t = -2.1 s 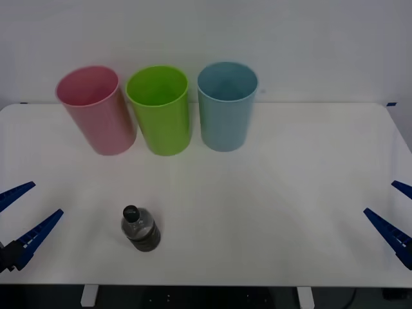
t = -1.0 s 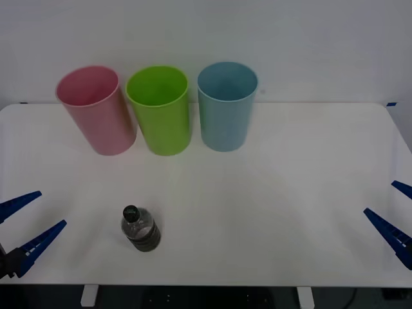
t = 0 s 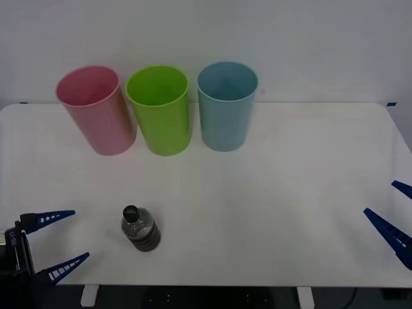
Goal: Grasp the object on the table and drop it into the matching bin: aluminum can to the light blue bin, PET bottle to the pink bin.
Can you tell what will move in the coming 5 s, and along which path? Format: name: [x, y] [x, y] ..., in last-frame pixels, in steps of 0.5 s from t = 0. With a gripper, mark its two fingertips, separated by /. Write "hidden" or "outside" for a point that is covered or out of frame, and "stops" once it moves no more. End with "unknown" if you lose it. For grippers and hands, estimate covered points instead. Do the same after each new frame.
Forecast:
plastic bottle with black cap: [141, 229] [141, 229] [141, 229] [141, 229] [141, 228] [139, 227] [137, 225] [121, 216] [91, 195] [61, 164] [33, 130]
robot's left gripper: [86, 251]/[72, 213] [109, 253]/[97, 215] [129, 249]/[115, 212] [142, 245]/[128, 208] [154, 240]/[139, 205] [154, 236]/[142, 206] [149, 223]/[146, 216] [136, 217]/[133, 210] [103, 192]/[99, 187] [75, 158]/[69, 155] [44, 124]/[39, 123]

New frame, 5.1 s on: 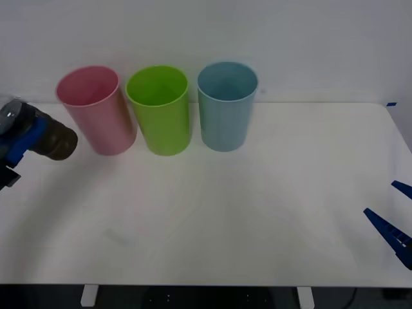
plastic bottle with black cap: [29, 126] [12, 86] [29, 68] [49, 51] [69, 56] [89, 81] [102, 100] [105, 107] [107, 115] stops
robot's left gripper: [39, 118]/[34, 117] [19, 78]/[13, 78] [34, 53]/[27, 53] [62, 39]/[55, 38] [70, 38]/[63, 37] [79, 38]/[55, 35] [79, 45]/[47, 42] [54, 74]/[24, 68] [27, 112]/outside [34, 155]/[8, 136] [29, 194]/[3, 167]

